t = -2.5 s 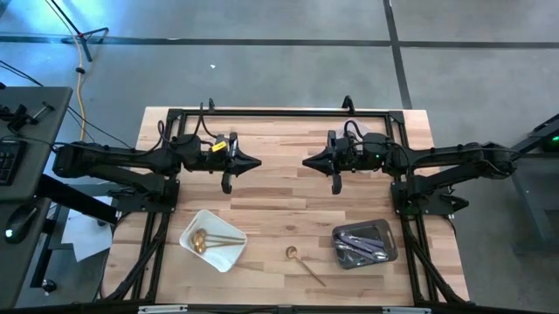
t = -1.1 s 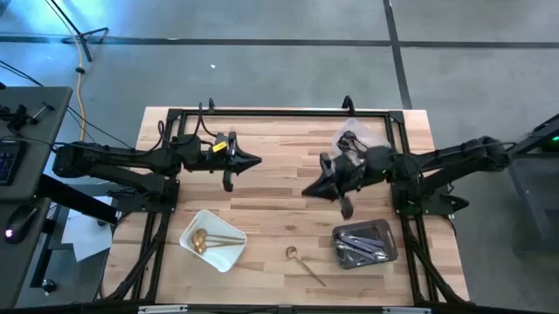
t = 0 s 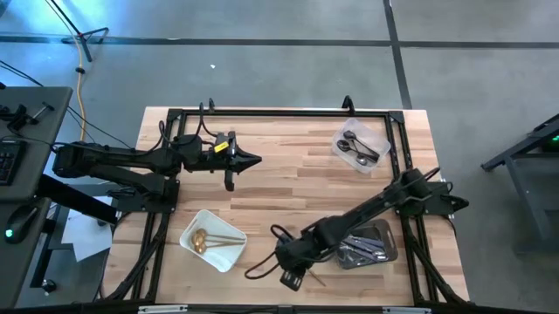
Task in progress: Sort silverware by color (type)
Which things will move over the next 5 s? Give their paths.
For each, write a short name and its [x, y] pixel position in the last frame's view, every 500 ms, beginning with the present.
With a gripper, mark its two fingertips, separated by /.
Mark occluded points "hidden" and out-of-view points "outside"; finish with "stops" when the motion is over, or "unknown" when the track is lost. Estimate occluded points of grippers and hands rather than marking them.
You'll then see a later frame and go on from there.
gold spoon: [306, 266] [306, 266] [306, 266] [306, 263] [307, 258] [304, 234] [301, 204] [298, 169] [297, 156] stops
robot's left gripper: [262, 159]/[262, 159] [262, 159]/[262, 159] [262, 161]/[262, 161] [262, 161]/[262, 161] [262, 159]/[262, 159] [262, 158]/[262, 158] [262, 158]/[262, 158] [260, 145]/[260, 145] [266, 148]/[266, 148] [269, 153]/[269, 153] [272, 156]/[272, 156]
robot's right gripper: [291, 272]/[293, 267] [299, 265]/[304, 259] [299, 261]/[304, 256] [302, 258]/[302, 257] [299, 253]/[299, 253] [288, 237]/[288, 237] [298, 199]/[298, 199] [296, 164]/[296, 164] [294, 151]/[294, 151] stops

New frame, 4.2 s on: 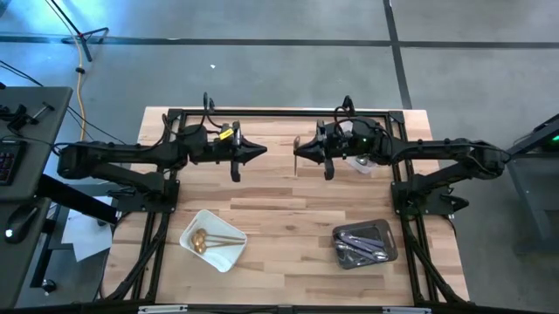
robot's left gripper: [267, 149]/[267, 149] [270, 156]/[270, 156] [273, 156]/[273, 156] [273, 157]/[273, 157] [273, 157]/[273, 157] [273, 157]/[273, 157] [273, 157]/[273, 157] [273, 153]/[273, 158] [294, 152]/[296, 162] [301, 154]/[301, 162] [300, 158]/[300, 158]

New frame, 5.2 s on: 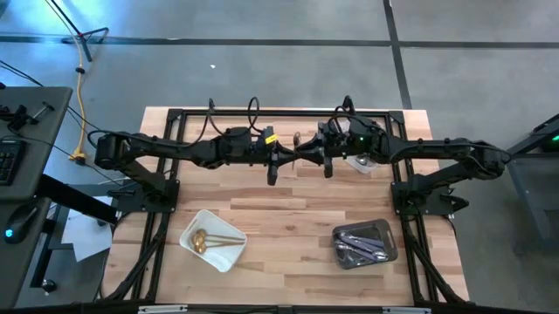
gold spoon: [296, 151] [270, 154] [261, 156] [253, 158] [248, 159] stops
robot's left gripper: [299, 155]/[299, 155] [277, 159]/[277, 159] [255, 162]/[255, 162] stops
robot's right gripper: [295, 154]/[294, 150] [312, 155]/[312, 147] [303, 150]/[303, 141] [302, 149]/[303, 140] [305, 155]/[305, 155] [308, 155]/[308, 155] [307, 163]/[307, 163] stops

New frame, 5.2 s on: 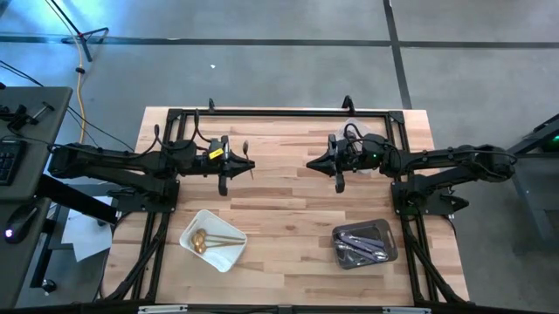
gold spoon: [248, 160] [248, 160] [248, 160] [248, 161] [248, 165] [244, 177] [226, 217] [212, 247] [218, 239] [222, 241] [224, 243]
robot's left gripper: [255, 164]/[255, 165] [255, 164]/[255, 164] [255, 164]/[255, 164] [255, 164]/[255, 164] [255, 168]/[255, 168] [252, 181]/[252, 182] [224, 218]/[224, 219] [211, 246]/[210, 247] [212, 239]/[212, 239] stops

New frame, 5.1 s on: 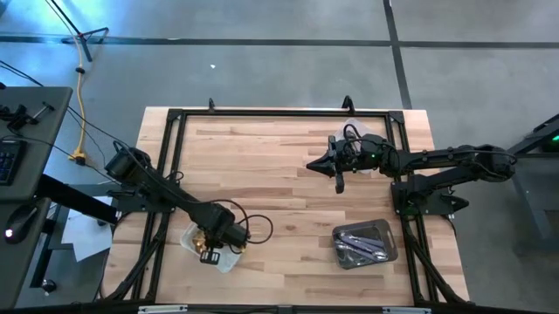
robot's left gripper: [216, 242]/[215, 243] [219, 240]/[218, 244] [212, 241]/[211, 248] [245, 163]/[245, 171] [255, 156]/[254, 160] [254, 157]/[254, 157] [254, 157]/[254, 157] [232, 156]/[232, 156] [222, 162]/[222, 162] [223, 166]/[223, 166] [225, 170]/[225, 170]
robot's right gripper: [306, 166]/[306, 166] [306, 166]/[306, 166] [306, 166]/[306, 166] [306, 163]/[306, 163] [308, 157]/[308, 157] [305, 154]/[305, 154] [305, 155]/[305, 155] stops

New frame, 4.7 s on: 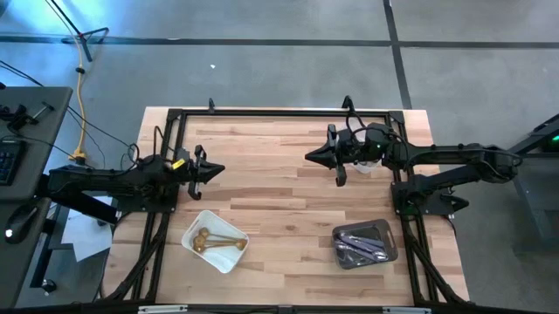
robot's right gripper: [305, 156]/[305, 156] [309, 160]/[309, 160] [318, 162]/[318, 162] [337, 171]/[337, 171] [349, 182]/[349, 182] [349, 186]/[349, 186] [352, 184]/[352, 184] stops

